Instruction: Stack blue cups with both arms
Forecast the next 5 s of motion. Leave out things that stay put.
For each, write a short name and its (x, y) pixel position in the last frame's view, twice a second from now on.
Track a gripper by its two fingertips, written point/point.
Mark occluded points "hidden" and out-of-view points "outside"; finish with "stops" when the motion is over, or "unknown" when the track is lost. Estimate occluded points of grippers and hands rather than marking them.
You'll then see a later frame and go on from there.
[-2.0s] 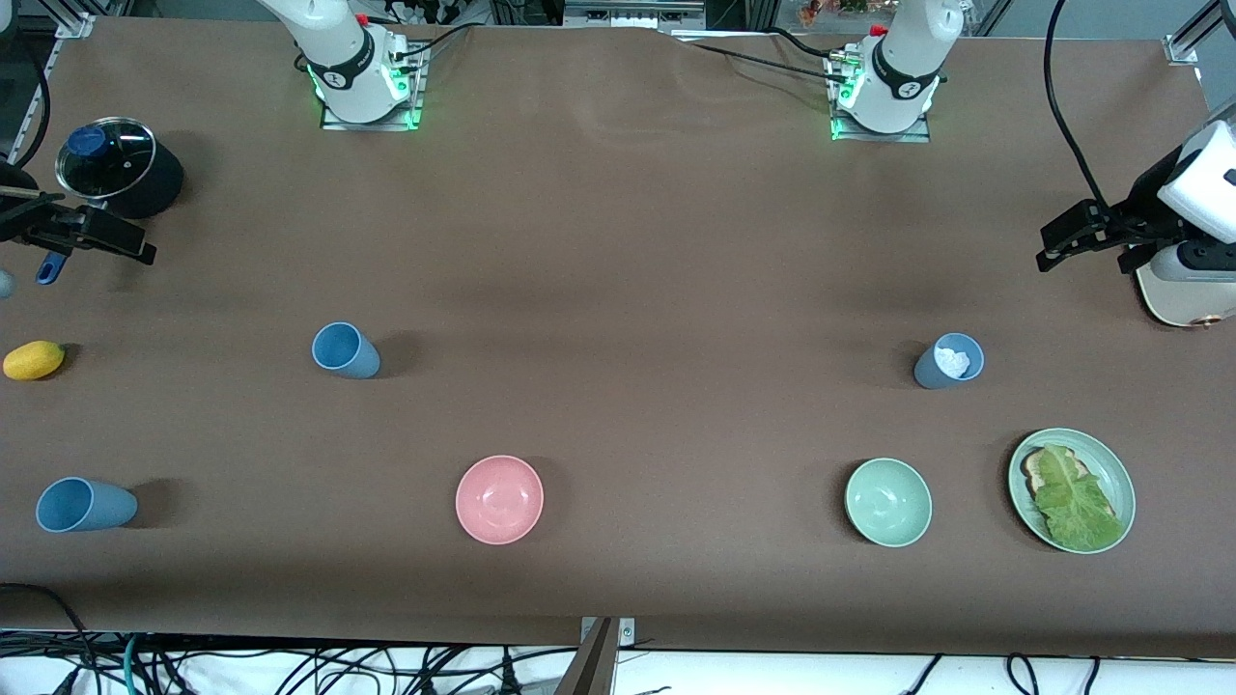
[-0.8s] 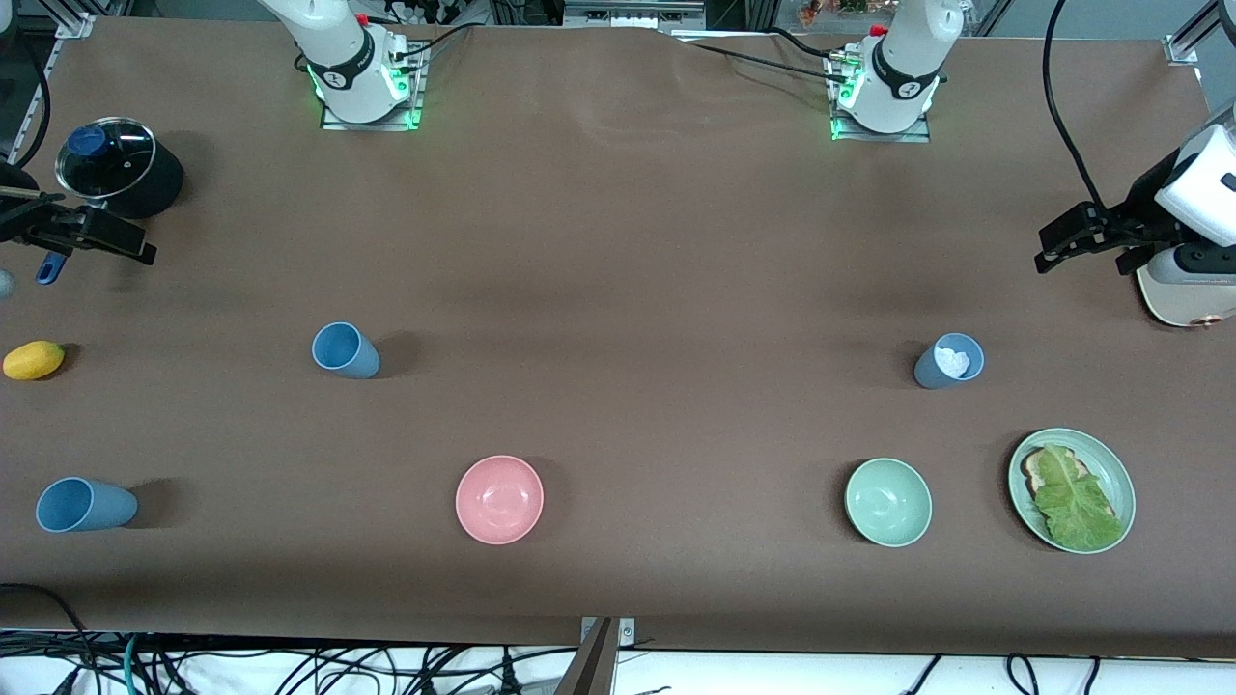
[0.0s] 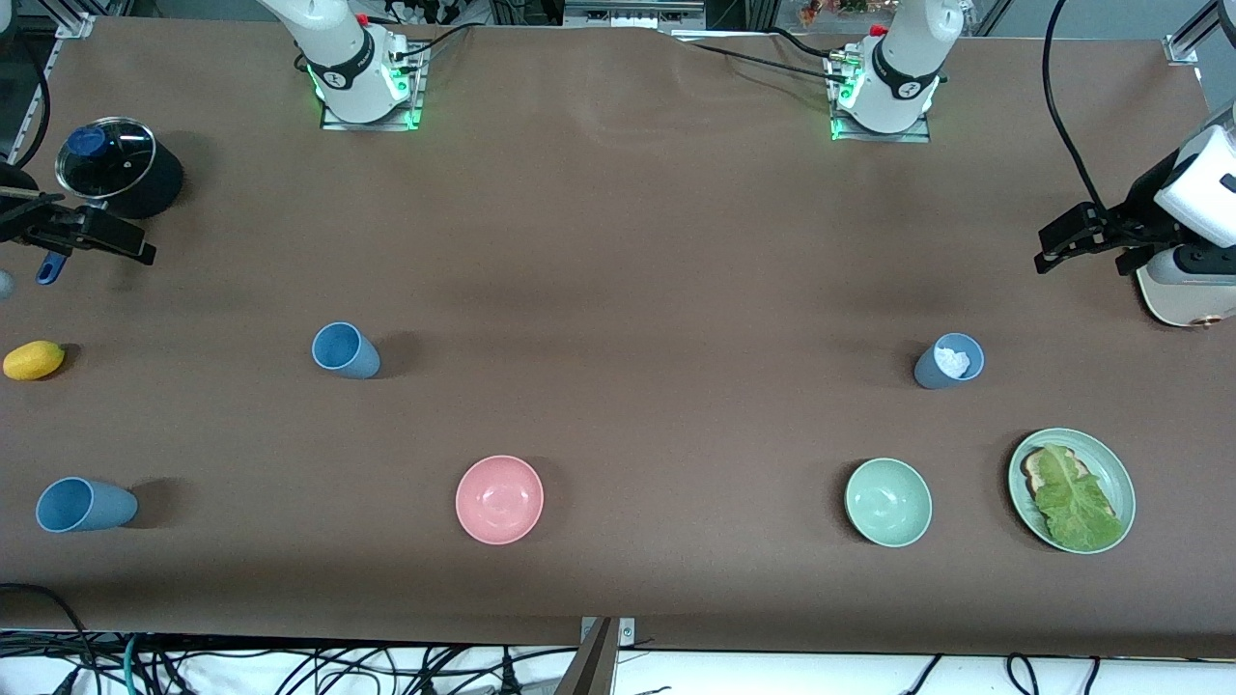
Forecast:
robot's right gripper: (75, 249)/(149, 257) (75, 249)/(149, 257) (75, 249)/(149, 257) (75, 248)/(149, 257) (74, 248)/(147, 257) (71, 248)/(145, 257) (70, 248)/(142, 257) (69, 248)/(141, 257) (69, 248)/(141, 257) (64, 256)/(137, 265) (93, 273)/(160, 281)

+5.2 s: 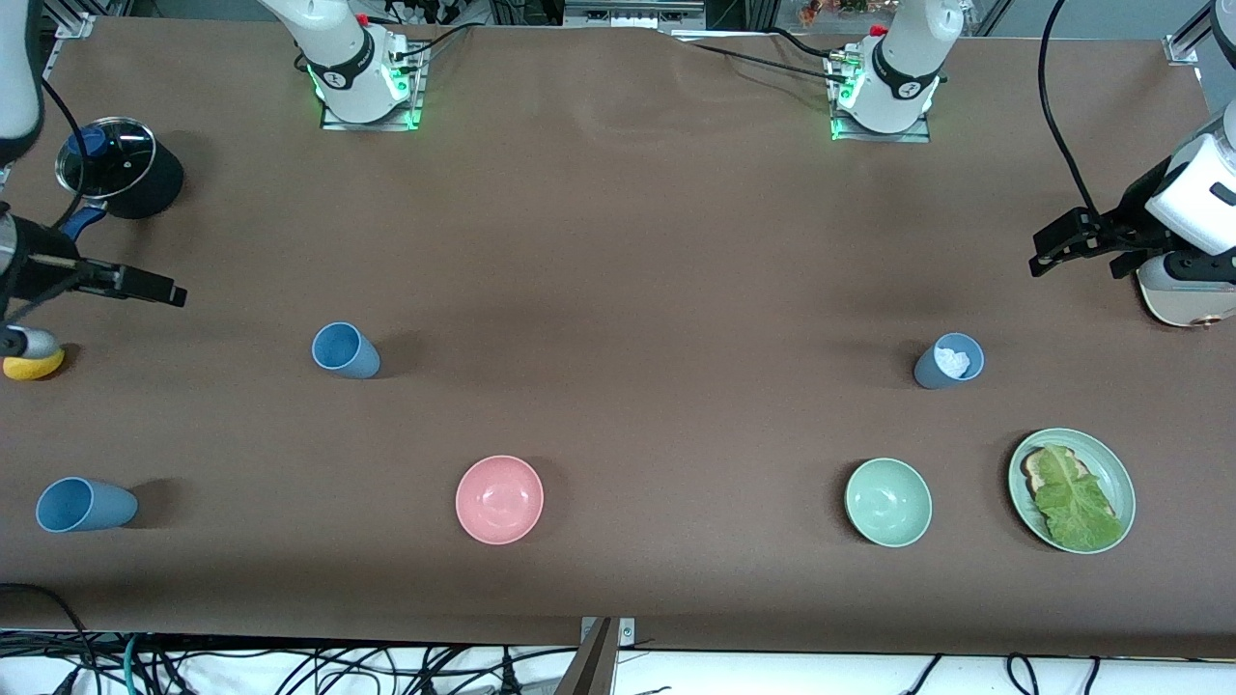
blue cup with white contents: (948, 361) (948, 361) (948, 361) (948, 361) (948, 361) (948, 361) (948, 361) (948, 361) (946, 364) (880, 371) (759, 364)
robot's left gripper: (1035, 268)/(1110, 270) (1038, 269)/(1113, 270) (1019, 314)/(1090, 313) (1029, 359)/(1092, 354) (1012, 367)/(1071, 362) (971, 359)/(1023, 354) (963, 353)/(1014, 349) (955, 348)/(991, 347) (968, 353)/(970, 353) (927, 369)/(927, 369) (757, 350)/(758, 350)
robot's right gripper: (116, 288)/(180, 297) (160, 327)/(221, 331) (215, 345)/(272, 346) (252, 352)/(305, 353) (275, 355)/(326, 355) (283, 351)/(334, 352) (288, 350)/(335, 351) (299, 350)/(331, 351) (305, 350)/(328, 351) (313, 350)/(325, 350) (320, 350)/(322, 350)

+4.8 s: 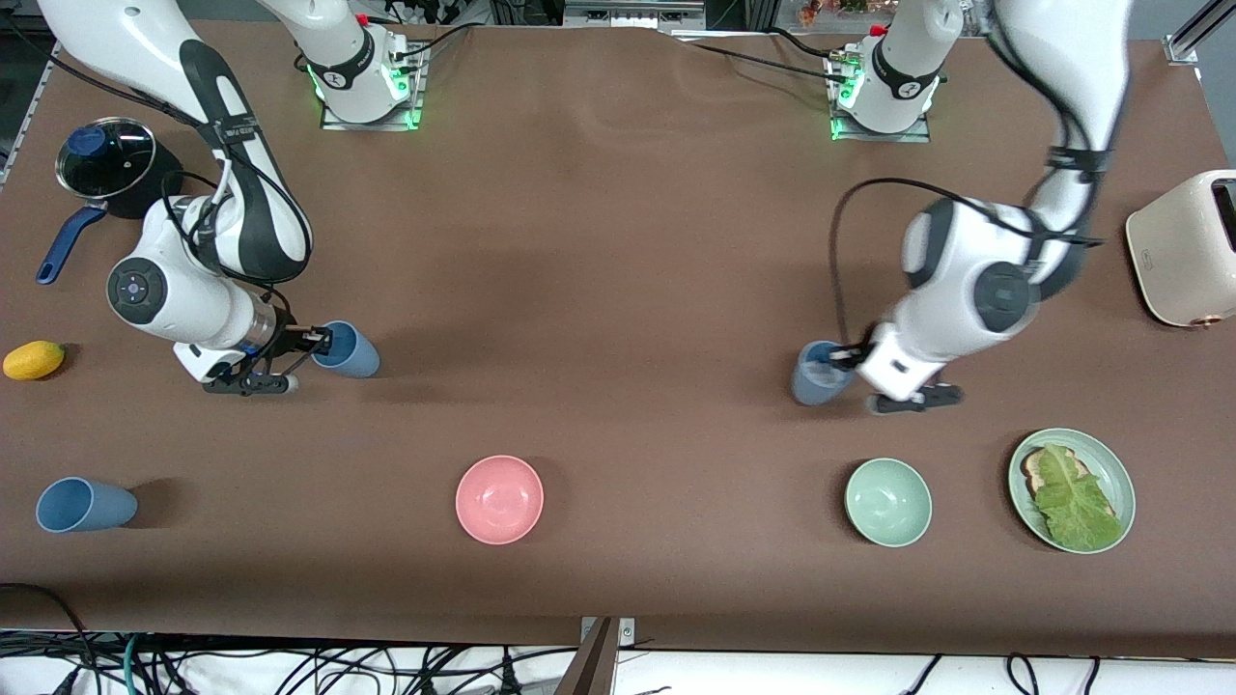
blue cup: (346, 349) (342, 355) (330, 359) (319, 365) (414, 356) (510, 345) (600, 321) (671, 304) (673, 320) (675, 335) (676, 346)
blue cup with white contents: (823, 373) (695, 356) (670, 355) stops
robot's left gripper: (843, 363)/(843, 363) (709, 343)/(709, 342) (687, 341)/(687, 341) (669, 350)/(703, 343) (669, 361)/(713, 352) (720, 382)/(773, 365) (892, 410)/(946, 389) (1030, 404)/(1088, 388) (1063, 386)/(1122, 373) (1068, 373)/(1128, 361) (1070, 371)/(1131, 359)
robot's right gripper: (317, 350)/(324, 350) (316, 354)/(319, 354) (303, 359)/(306, 359) (291, 363)/(294, 364) (382, 363)/(385, 364) (483, 337)/(485, 338) (583, 306)/(586, 307) (652, 285)/(655, 286) (657, 304)/(659, 305) (658, 322)/(660, 323) (656, 331)/(658, 332)

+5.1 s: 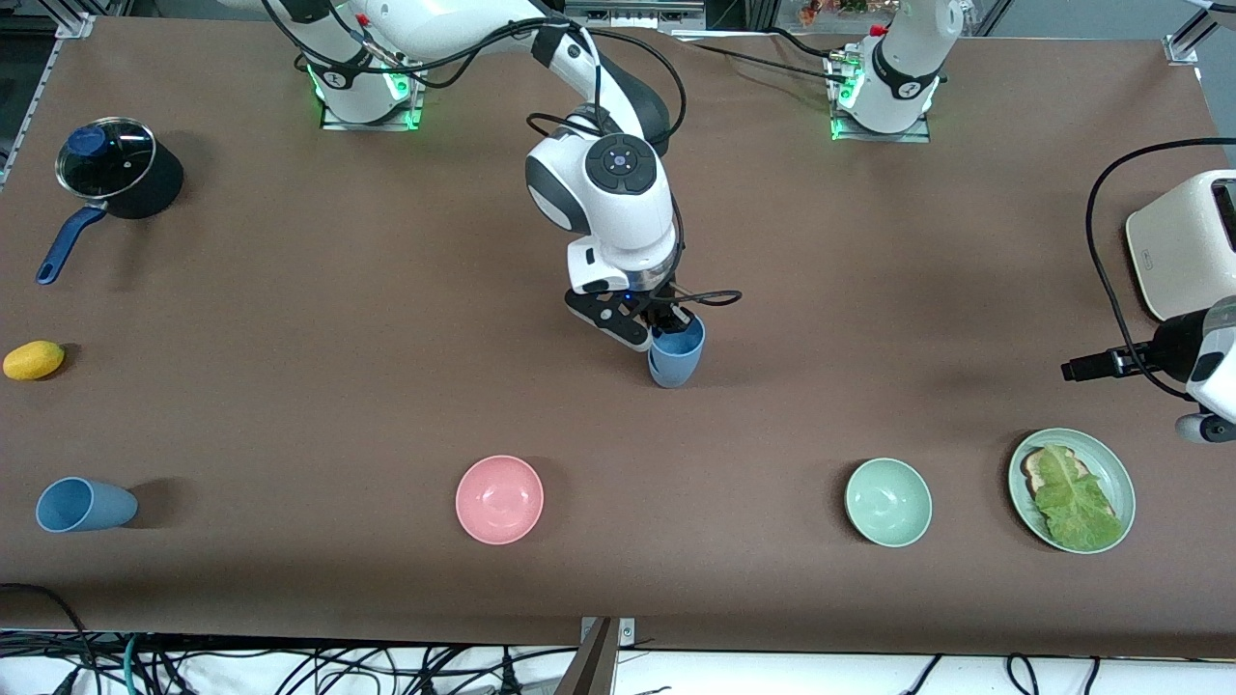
robot's left gripper: (1067, 371)/(1129, 360) (1071, 344)/(1144, 337) (1052, 277)/(1130, 278) (1026, 271)/(1103, 275) (1033, 270)/(1108, 273) (1035, 270)/(1111, 272) (1037, 271)/(1113, 273) (1040, 272)/(1117, 274) stops
robot's right gripper: (656, 330)/(658, 332) (652, 326)/(654, 327) (647, 324)/(659, 331) (596, 320)/(640, 346) (439, 338)/(498, 365) (222, 316)/(286, 338) (174, 280)/(238, 300) (141, 245)/(204, 264) (124, 236)/(194, 246) (113, 235)/(187, 241) (107, 233)/(182, 240)

